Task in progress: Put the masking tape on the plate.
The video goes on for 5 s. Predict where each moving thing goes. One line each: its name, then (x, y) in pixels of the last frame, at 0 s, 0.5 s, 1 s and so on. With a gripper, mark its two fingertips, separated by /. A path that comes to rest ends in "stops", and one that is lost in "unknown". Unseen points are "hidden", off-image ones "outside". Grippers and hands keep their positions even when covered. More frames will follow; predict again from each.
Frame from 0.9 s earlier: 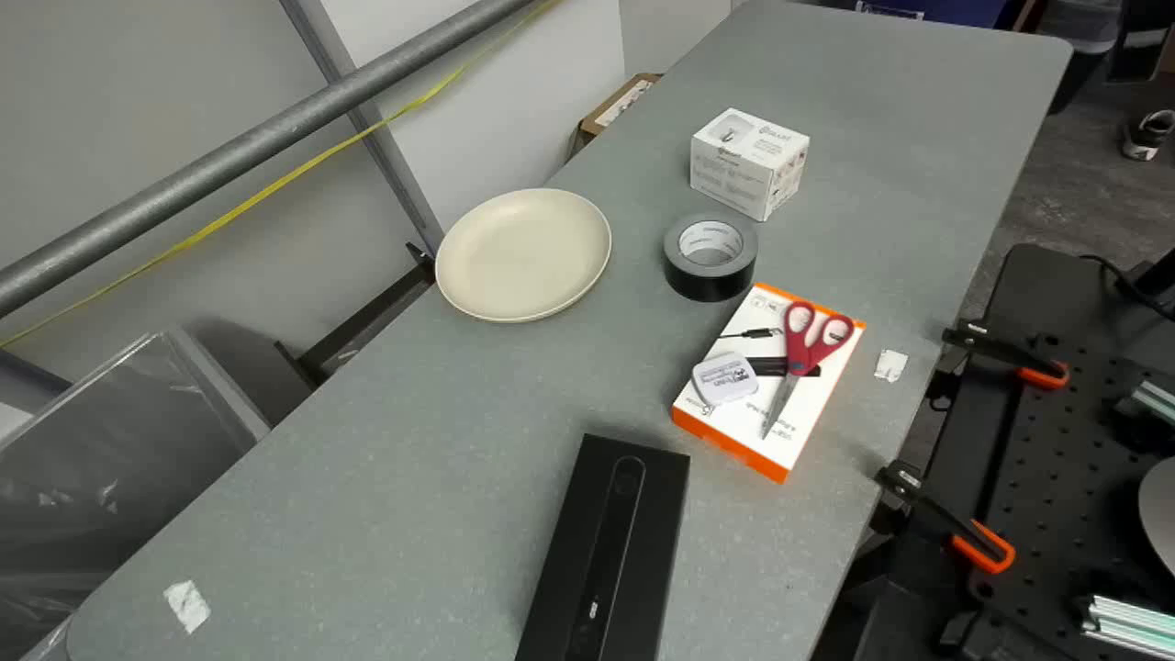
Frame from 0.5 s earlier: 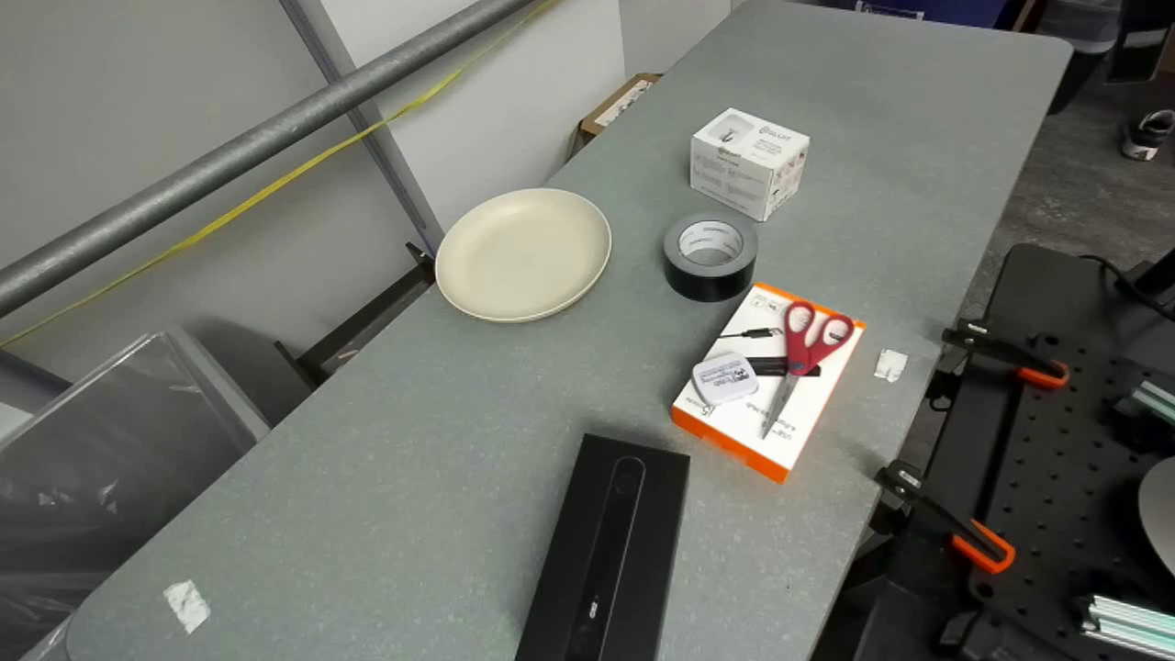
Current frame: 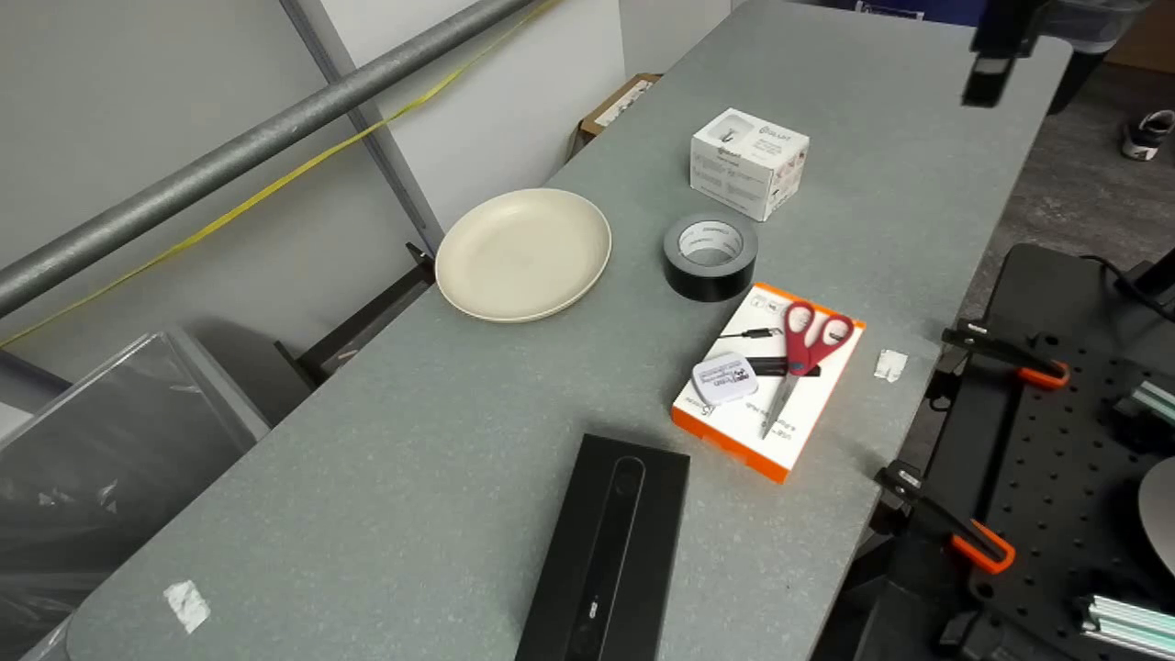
black tape roll: (711, 255) (711, 255) (711, 255) (711, 255) (711, 255) (711, 254) (699, 223) (679, 177) (663, 169) (600, 196) (521, 235)
robot gripper: (979, 103)/(1023, 55) (822, 177)/(869, 129) (806, 180)/(854, 134) (765, 211)/(814, 170) (739, 233)/(783, 199) (725, 246)/(753, 224) (716, 214)/(731, 203) (698, 171)/(712, 160) (681, 163)/(696, 152) (620, 190)/(634, 180) (543, 227)/(558, 218)

